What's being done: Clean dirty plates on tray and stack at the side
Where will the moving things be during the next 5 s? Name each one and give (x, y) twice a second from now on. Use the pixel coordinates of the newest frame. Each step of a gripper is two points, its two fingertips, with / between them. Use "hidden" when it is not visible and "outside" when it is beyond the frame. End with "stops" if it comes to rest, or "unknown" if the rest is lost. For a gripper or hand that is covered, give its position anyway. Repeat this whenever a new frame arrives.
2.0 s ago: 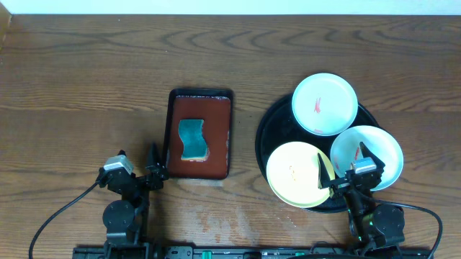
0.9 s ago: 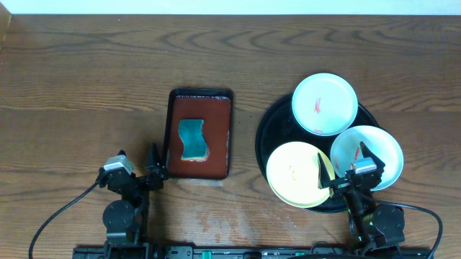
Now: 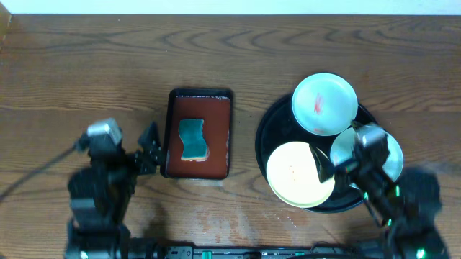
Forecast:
green and yellow sponge: (193, 140) (193, 140) (193, 140) (194, 137) (196, 127) (198, 122) (198, 121) (201, 122) stops
yellow plate: (300, 174) (300, 174) (300, 174) (300, 174) (296, 163) (294, 156) (294, 155) (291, 148) (291, 147) (291, 147) (297, 150)
light blue plate: (367, 158) (367, 158) (367, 158) (367, 158) (358, 160) (359, 164) (363, 166) (352, 165) (355, 172) (357, 171) (367, 168)
light blue plate: (325, 104) (325, 104) (325, 104) (325, 104) (326, 104) (328, 103) (330, 103) (334, 103) stops
robot's left gripper: (122, 125)/(155, 121) (152, 120)/(180, 112) (185, 140)/(202, 139) (195, 141)/(197, 140) (194, 127)/(196, 127) (197, 121)/(200, 121) (197, 122)/(199, 122) (198, 123)/(200, 123) (203, 124)/(205, 125) stops
robot's right gripper: (311, 142)/(349, 122) (294, 117)/(324, 107) (309, 131)/(332, 132) (329, 142)/(352, 148) (324, 163)/(330, 165) (323, 157)/(326, 158) (328, 151)/(338, 152) (319, 162)/(325, 163) (320, 160)/(327, 162) (307, 167)/(316, 170) (308, 166)/(317, 169)

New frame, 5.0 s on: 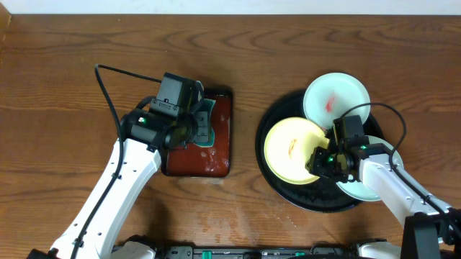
green and yellow sponge: (203, 123) (204, 122) (204, 121) (238, 113) (266, 140) (282, 148) (292, 144) (297, 141) (297, 142) (297, 142) (295, 150)
yellow plate: (297, 150) (294, 149) (290, 149) (290, 154) stops
light blue plate: (367, 168) (368, 166) (369, 164) (370, 158) (370, 158) (368, 161) (365, 166) (363, 170) (362, 171) (362, 172) (364, 167)
light blue plate: (336, 104) (335, 103) (334, 103) (327, 101) (327, 101) (330, 103) (334, 105) (337, 106) (337, 107) (338, 107) (332, 105)
robot's left gripper: (203, 124)/(205, 124) (203, 124)/(205, 124) (203, 124)/(205, 124) (237, 114)/(239, 114) (291, 148)/(292, 148) (261, 147)/(263, 147) (290, 139)/(292, 139) (301, 147)/(303, 148) (265, 149)/(267, 149) (295, 141)/(297, 142) (297, 160)/(298, 160)
robot's right gripper: (308, 166)/(317, 169) (314, 177)/(326, 179) (317, 166)/(320, 167) (320, 160)/(320, 160) stops

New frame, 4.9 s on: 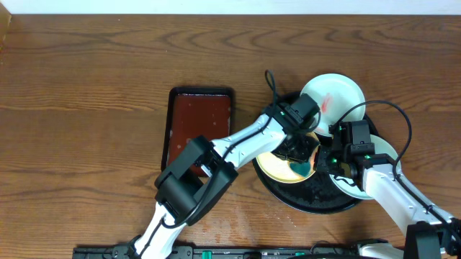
green and yellow sponge: (303, 154) (267, 135) (229, 118) (208, 135) (204, 139) stops
yellow plate: (287, 153) (286, 150) (287, 155) (301, 146) (301, 141) (296, 132) (292, 121) (293, 120) (346, 123) (400, 126) (427, 133)
robot's left gripper: (303, 160)/(305, 160) (262, 138)/(263, 139) (228, 112)/(230, 112) (199, 131)/(210, 131) (188, 117)/(210, 116) (180, 114)/(211, 112) stops
robot's right gripper: (318, 159)/(318, 159) (317, 159)/(317, 159) (317, 159)/(317, 159) (336, 145)/(336, 145) (336, 136)/(336, 136) (318, 121)/(318, 121) (314, 118)/(314, 118) (314, 119)/(314, 119) (332, 123)/(332, 123) (449, 140)/(449, 140) (451, 153)/(454, 163)

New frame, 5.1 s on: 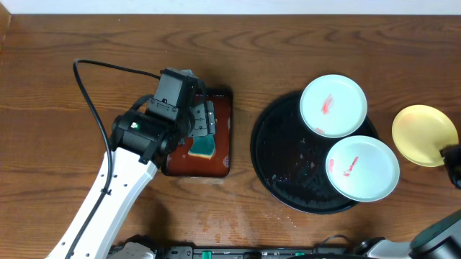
green and yellow sponge: (204, 139) (204, 139) (204, 139) (204, 139) (204, 139) (204, 139) (204, 138) (203, 135) (228, 138) (292, 150) (289, 147)
light blue plate: (362, 168) (362, 168) (362, 168) (347, 150) (326, 150) (305, 160) (305, 160) (305, 160) (305, 159) (303, 157) (300, 155)
robot's left gripper: (180, 114)/(212, 112) (179, 114)/(212, 112) (179, 114)/(212, 112) (179, 114)/(212, 112) (179, 114)/(212, 112) (178, 113)/(210, 112) (196, 137)/(214, 137) (203, 138)/(204, 138) (227, 119)/(229, 119) (293, 151)/(295, 152) (287, 151)/(289, 152)
robot's right gripper: (449, 146)/(455, 162) (399, 160)/(415, 173) (391, 176)/(397, 180) (392, 171)/(392, 171) (342, 162)/(342, 162) (343, 137)/(352, 139) (343, 137)/(352, 139) (353, 144)/(361, 146) (333, 155)/(343, 157) (331, 160)/(331, 160) (329, 160)/(329, 160)

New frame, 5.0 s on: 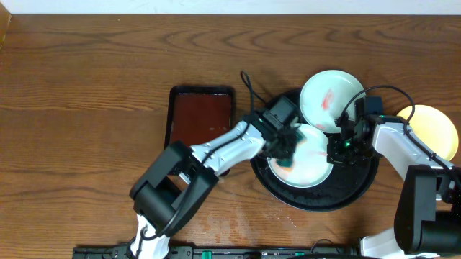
green and yellow sponge: (289, 147) (283, 145) (281, 141) (279, 137) (277, 133) (289, 138) (302, 144) (280, 132) (277, 139) (285, 149) (271, 150)
light blue plate: (300, 155) (297, 154) (295, 153) (294, 151) (292, 150) stops
light blue plate: (333, 101) (330, 100) (329, 99) (329, 98) (328, 97) (326, 96) stops
round black tray: (314, 149) (311, 147) (310, 146) (309, 145) stops
robot's left gripper: (287, 151)/(289, 152) (283, 146)/(285, 147) (308, 151)/(310, 152) (307, 144)/(308, 145) (270, 131)/(272, 132) (282, 150)/(284, 150) (306, 147)/(308, 148) (275, 124)/(276, 124) (267, 143)/(269, 143) (290, 153)/(292, 154) (276, 162)/(277, 163)
robot's right gripper: (329, 160)/(329, 160) (326, 159)/(326, 159) (326, 159)/(326, 159) (326, 158)/(326, 158) (323, 156)/(323, 156) stops

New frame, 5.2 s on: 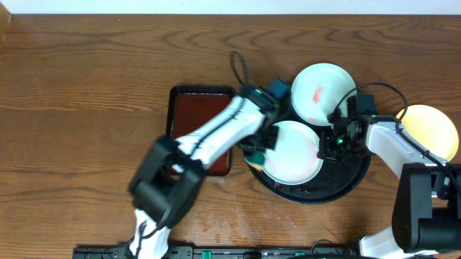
green and yellow sponge: (261, 149) (203, 110) (202, 122) (201, 132) stops
light blue plate: (290, 153) (290, 153) (298, 144) (302, 136) (290, 132) (291, 130) (292, 128) (293, 126) (293, 125) (310, 120) (334, 113)
robot's left gripper: (260, 149)/(261, 149) (202, 110)/(204, 110) (193, 117)/(210, 117) (180, 107)/(209, 106) (180, 104)/(210, 101) stops
robot's right gripper: (320, 155)/(320, 155) (319, 153)/(319, 153) (336, 138)/(336, 138) (334, 132)/(334, 132) (319, 127)/(319, 127) (321, 125)/(321, 125) (318, 123)/(318, 123) (320, 121)/(320, 121) (321, 121)/(321, 121) (337, 116)/(337, 116) (413, 119)/(413, 119)

